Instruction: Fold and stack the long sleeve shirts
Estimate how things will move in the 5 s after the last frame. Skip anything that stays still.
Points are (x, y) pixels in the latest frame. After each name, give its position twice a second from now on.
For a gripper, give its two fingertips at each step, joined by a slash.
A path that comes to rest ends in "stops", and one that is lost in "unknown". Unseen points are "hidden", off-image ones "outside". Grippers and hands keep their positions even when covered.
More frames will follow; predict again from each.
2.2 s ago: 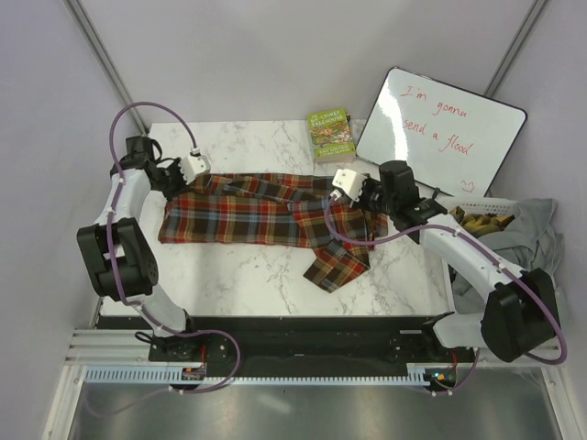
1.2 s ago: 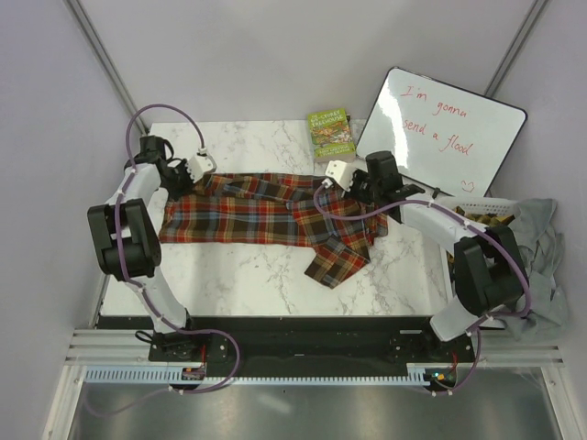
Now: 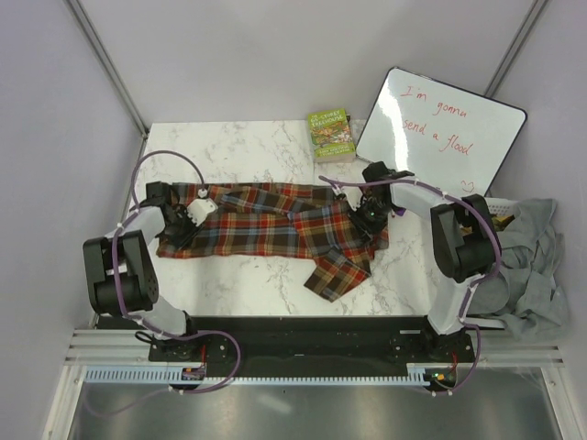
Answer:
red plaid long sleeve shirt: (282, 228) (281, 242) stops
robot's left gripper: (185, 238)/(190, 244) (186, 239)/(193, 248) (188, 234)/(198, 247) (190, 235)/(200, 248) (189, 232)/(199, 245) (188, 234)/(198, 246) (181, 240)/(192, 252) (218, 209)/(231, 233) (215, 216)/(233, 241) (214, 211)/(233, 238) (215, 208)/(234, 234)
robot's right gripper: (361, 245)/(363, 242) (355, 235)/(365, 222) (354, 231)/(365, 217) (354, 220)/(363, 208) (352, 213)/(352, 213) (355, 221)/(357, 219) (359, 224)/(369, 214) (347, 267)/(350, 254) (335, 280)/(337, 269) (330, 269)/(334, 257) (331, 274)/(332, 268)

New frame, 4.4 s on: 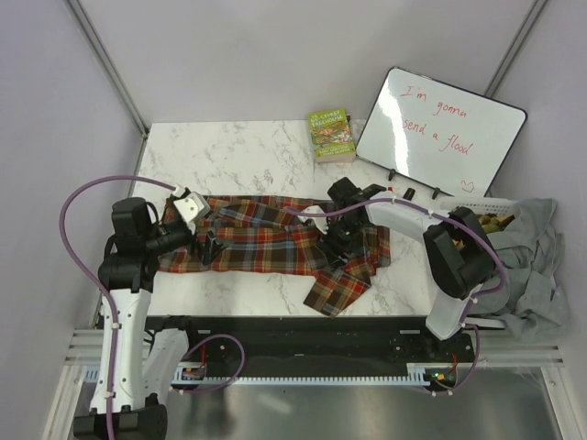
robot's left gripper: (214, 212)/(233, 239) (215, 208)/(234, 234) (240, 217)/(251, 247) (284, 213)/(288, 240) (303, 219)/(305, 238) (303, 207)/(306, 235) (305, 197)/(305, 197) (307, 138)/(307, 138) (320, 144)/(320, 144) (293, 192)/(293, 192) (258, 219)/(258, 219)
robot's right gripper: (331, 270)/(334, 258) (331, 274)/(332, 267) (316, 240)/(316, 240) (311, 215)/(311, 215) (313, 213)/(313, 213) (315, 212)/(315, 212) (317, 210)/(321, 187) (346, 191)/(363, 171) (351, 203)/(367, 186) (356, 201)/(373, 185) (356, 209)/(370, 194)

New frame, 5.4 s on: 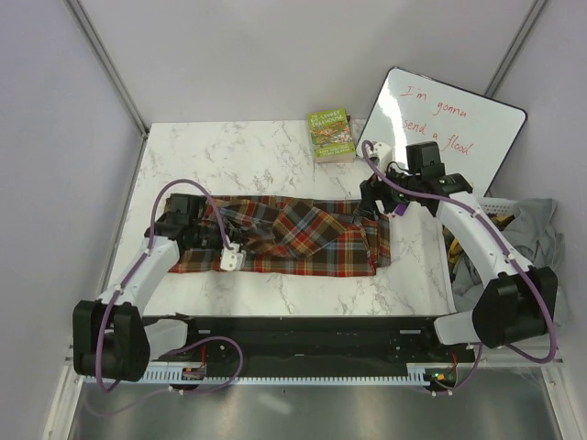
robot's left gripper: (251, 230)/(249, 239) (226, 223)/(229, 238) (220, 212)/(229, 222) (217, 233)/(228, 232) (232, 264)/(243, 248) (232, 256)/(245, 238) (230, 257)/(242, 237) (232, 262)/(243, 238) (241, 267)/(246, 255) (262, 231)/(262, 231) (308, 196)/(308, 196)
robot's right gripper: (355, 212)/(368, 198) (337, 190)/(342, 182) (285, 221)/(287, 218) (264, 251)/(266, 248) (261, 266)/(262, 262) (277, 236)/(284, 226) (271, 236)/(276, 231) (259, 251)/(259, 251) (257, 269)/(257, 269) (283, 230)/(292, 209) (331, 178)/(347, 167)

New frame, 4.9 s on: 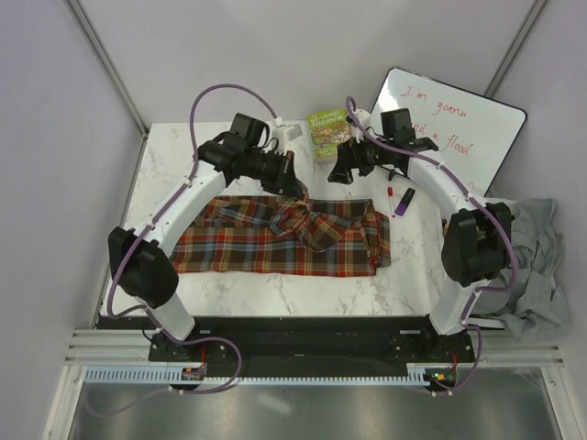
red plaid long sleeve shirt: (276, 234) (276, 234) (275, 236) (275, 236) (275, 236) (275, 236) (275, 236) (275, 236) (273, 236) (262, 236) (240, 242)
robot's left gripper: (304, 197)/(304, 197) (327, 207)/(327, 207) (268, 212)/(268, 212) (248, 229)/(248, 229) (229, 221)/(229, 221) (222, 215)/(222, 215) (212, 210)/(213, 212) (196, 205)/(205, 215) (201, 200)/(216, 218) (194, 211)/(209, 227) (142, 236)/(166, 246)
robot's right gripper: (329, 179)/(345, 167) (340, 181)/(356, 171) (340, 184)/(355, 173) (340, 194)/(354, 183) (340, 208)/(353, 196) (334, 217)/(343, 207) (338, 232)/(342, 228) (335, 225)/(338, 221) (340, 249)/(342, 246) (334, 237)/(344, 226) (326, 235)/(332, 227)

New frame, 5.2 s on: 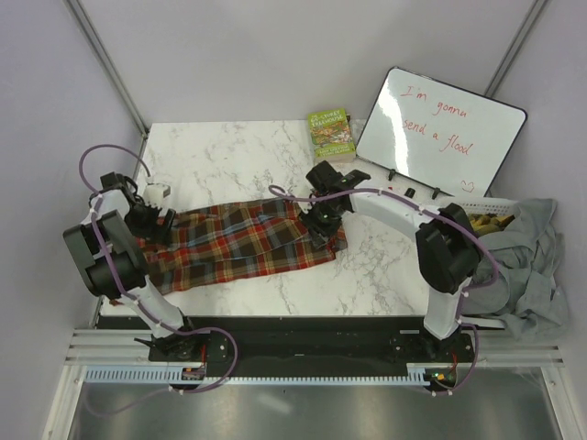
red plaid long sleeve shirt: (229, 246) (217, 241) (207, 226) (206, 220) (210, 218) (223, 218) (233, 221) (244, 229) (247, 231) (255, 219) (258, 215)
robot's left gripper: (144, 236)/(168, 243) (147, 204)/(172, 213) (160, 192)/(184, 204) (171, 210)/(191, 223) (164, 213)/(186, 225) (198, 229)/(209, 243) (235, 252)/(238, 260) (266, 254)/(269, 261) (208, 218)/(216, 221) (209, 227)/(219, 231) (207, 237)/(213, 248)
robot's right gripper: (316, 245)/(319, 241) (308, 227)/(310, 224) (295, 172)/(301, 163) (261, 196)/(265, 192) (261, 213)/(264, 210) (287, 189)/(290, 186) (286, 176)/(290, 172) (301, 170)/(306, 167) (278, 212)/(281, 209) (286, 190)/(289, 184) (286, 200)/(289, 188)

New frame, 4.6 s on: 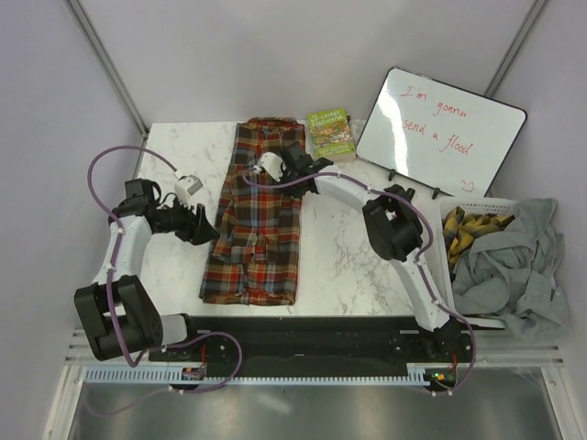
red plaid long sleeve shirt: (258, 215) (258, 215) (260, 215) (265, 215) (265, 214) (265, 214) (266, 218) (267, 223) (269, 212) (268, 188) (269, 188)
robot's left gripper: (207, 228)/(219, 235) (213, 246)/(216, 256) (233, 275)/(233, 281) (232, 220)/(236, 249) (232, 262)/(228, 289) (222, 290)/(217, 313) (223, 296)/(222, 304) (224, 301)/(224, 301) (226, 268)/(226, 268) (232, 188)/(232, 188) (236, 193)/(236, 194)
robot's right gripper: (291, 195)/(296, 184) (284, 216)/(287, 206) (296, 236)/(298, 230) (294, 214)/(303, 186) (319, 296)/(306, 269) (312, 296)/(300, 278) (305, 287)/(303, 285) (303, 295)/(303, 295) (308, 273)/(308, 273) (293, 188)/(293, 188) (298, 197)/(298, 197)

